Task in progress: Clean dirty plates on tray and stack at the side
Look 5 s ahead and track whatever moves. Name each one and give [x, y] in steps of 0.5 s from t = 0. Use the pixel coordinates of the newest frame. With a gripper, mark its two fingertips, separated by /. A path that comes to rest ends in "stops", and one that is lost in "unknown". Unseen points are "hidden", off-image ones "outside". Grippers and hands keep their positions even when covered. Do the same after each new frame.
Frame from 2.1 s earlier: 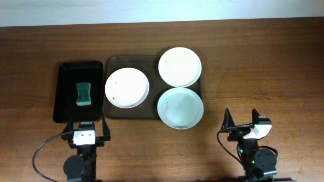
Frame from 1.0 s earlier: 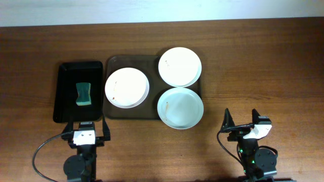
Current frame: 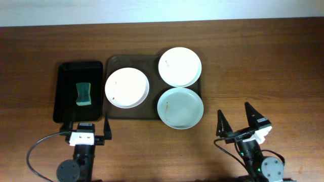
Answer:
green sponge: [84, 94] [84, 94] [84, 94] [84, 94] [84, 94] [84, 94] [84, 94] [84, 93] [84, 89] [97, 84] [118, 84]
robot's left gripper: [75, 110]/[106, 112] [74, 84]/[106, 89] [87, 77]/[112, 78] [62, 89]/[88, 81] [56, 89]/[83, 80] [59, 92]/[85, 82] [77, 90]/[88, 87] [83, 97]/[90, 96] [83, 76]/[83, 76] [107, 74]/[107, 74] [126, 86]/[126, 86]
robot's right gripper: [220, 110]/[245, 103] [213, 89]/[238, 76] [165, 66]/[186, 55] [138, 83]/[151, 79] [145, 84]/[153, 84] [148, 87]/[149, 87] stops

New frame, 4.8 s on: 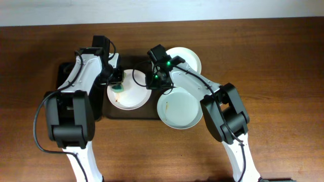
pale pink plate: [129, 89] [129, 86] [129, 85] [128, 90] [128, 90] [128, 91] [134, 85] [159, 47] [158, 48] [188, 54] [240, 65]
green sponge: [118, 84] [118, 83] [121, 82] [125, 85] [122, 88] [103, 71] [100, 65] [103, 63] stops
robot's left gripper: [120, 83]/[120, 83] [120, 103]/[120, 103] [120, 80]/[120, 80] [118, 87]/[118, 87] [128, 88]/[128, 88] [102, 60]/[102, 60] [101, 62]/[101, 62] [105, 58]/[105, 58] stops
robot's right gripper: [149, 86]/[149, 86] [148, 88]/[148, 88] [149, 86]/[149, 86] [147, 87]/[147, 87] [148, 86]/[148, 86] [148, 87]/[148, 87] [155, 80]/[155, 80] [178, 52]/[178, 52] [169, 32]/[169, 32] [171, 60]/[172, 60] [275, 89]/[275, 89]

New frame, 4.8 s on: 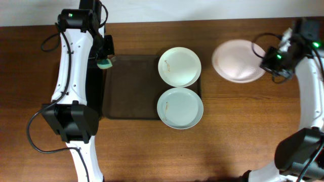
pale pink plate: [239, 61] [242, 74] [246, 86] stops
light blue plate: [180, 108] [180, 108] [180, 108] [180, 108] [177, 109] [162, 104] [145, 99] [135, 96] [134, 97] [133, 97] [136, 93]
green sponge: [104, 62] [105, 62] [105, 61] [105, 62] [105, 62] [110, 70] [116, 79] [119, 85] [120, 88] [120, 92] [124, 89]
robot's left gripper: [106, 57]/[106, 57] [106, 56]/[106, 56] [106, 56]/[106, 56] [106, 57]/[106, 57] [106, 57]/[106, 57] [106, 56]/[106, 56] [106, 56]/[106, 56] [129, 100]/[129, 100] [127, 90]/[127, 90] [130, 85]/[130, 85] [131, 97]/[131, 97]
robot's right gripper: [259, 63]/[259, 63] [264, 91]/[273, 99] [213, 87]/[227, 91] [198, 112]/[204, 114] [198, 113]/[199, 113] [162, 89]/[162, 89] [156, 96]/[157, 96] stops

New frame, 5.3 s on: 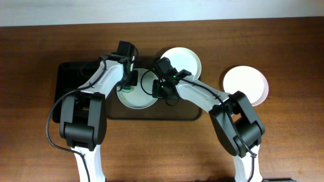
light blue plate: [138, 88] [144, 89] [164, 70] [160, 69] [135, 88] [135, 90] [135, 84] [149, 77] [166, 60] [190, 57] [218, 70]
green sponge: [128, 86] [116, 77] [111, 72] [113, 74] [116, 77] [128, 98] [125, 87] [117, 76] [113, 71] stops
robot's left gripper: [127, 83]/[127, 83] [108, 68]/[108, 68] [111, 67]/[111, 67] [109, 75]/[109, 75] [117, 74]/[117, 74] [129, 96]/[129, 96] [121, 85]/[121, 85] [115, 60]/[115, 60] [113, 66]/[113, 66] stops
robot's right gripper: [158, 94]/[159, 94] [156, 97]/[156, 97] [186, 67]/[186, 67] [161, 81]/[161, 81] [156, 89]/[156, 89] [156, 90]/[156, 90] [156, 89]/[156, 89] [156, 91]/[156, 91] [200, 57]/[200, 57] [190, 47]/[191, 47] [247, 63]/[247, 63]

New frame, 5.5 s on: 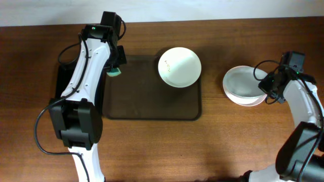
cream white plate: [180, 67] [180, 67] [179, 67] [171, 76] [158, 89] [161, 91] [148, 86] [149, 86] [148, 84] [148, 83] [150, 78]
green sponge: [114, 70] [114, 71] [113, 71] [113, 71] [113, 72] [113, 72] [113, 73] [116, 74] [130, 79] [139, 83] [141, 82]
robot's left gripper: [113, 66]/[113, 66] [113, 66]/[113, 66] [113, 67]/[113, 67] [113, 67]/[113, 67] [113, 67]/[113, 67] [113, 67]/[113, 67] [113, 68]/[113, 68] [113, 68]/[113, 68] [138, 73]/[138, 73] [143, 73]/[143, 73] [139, 98]/[139, 98]
robot's right gripper: [269, 90]/[269, 90] [203, 56]/[216, 63] [191, 81]/[194, 83] [187, 89]/[187, 89] [170, 76]/[180, 72] [179, 82]/[179, 82] [162, 82]/[172, 85] [169, 84]/[172, 84] [169, 85]/[169, 85] stops

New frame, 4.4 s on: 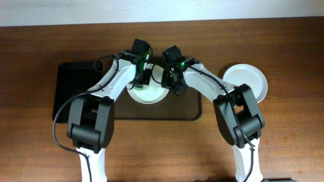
cream white plate: [148, 84] [150, 79] [150, 75] [148, 81] [147, 89] [145, 89] [144, 85] [150, 77] [145, 87] [151, 86] [167, 76]
green sponge: [139, 83] [140, 82] [144, 75] [140, 80] [135, 91] [131, 93] [130, 88] [141, 73] [132, 86] [122, 72] [123, 70]
robot's left gripper: [141, 81]/[141, 81] [138, 94]/[138, 94] [139, 74]/[139, 74] [150, 62]/[150, 62] [133, 83]/[133, 83] [148, 92]/[148, 92] [132, 80]/[132, 80] [146, 68]/[146, 68] [130, 82]/[130, 82] [124, 66]/[124, 66] [127, 73]/[127, 73]
robot's right gripper: [169, 85]/[169, 85] [168, 86]/[168, 86] [170, 83]/[170, 83] [170, 84]/[170, 84] [166, 86]/[166, 86] [169, 84]/[169, 84] [165, 85]/[165, 85] [170, 84]/[170, 84] [163, 88]/[163, 88] [165, 87]/[165, 87] [186, 64]/[186, 64]

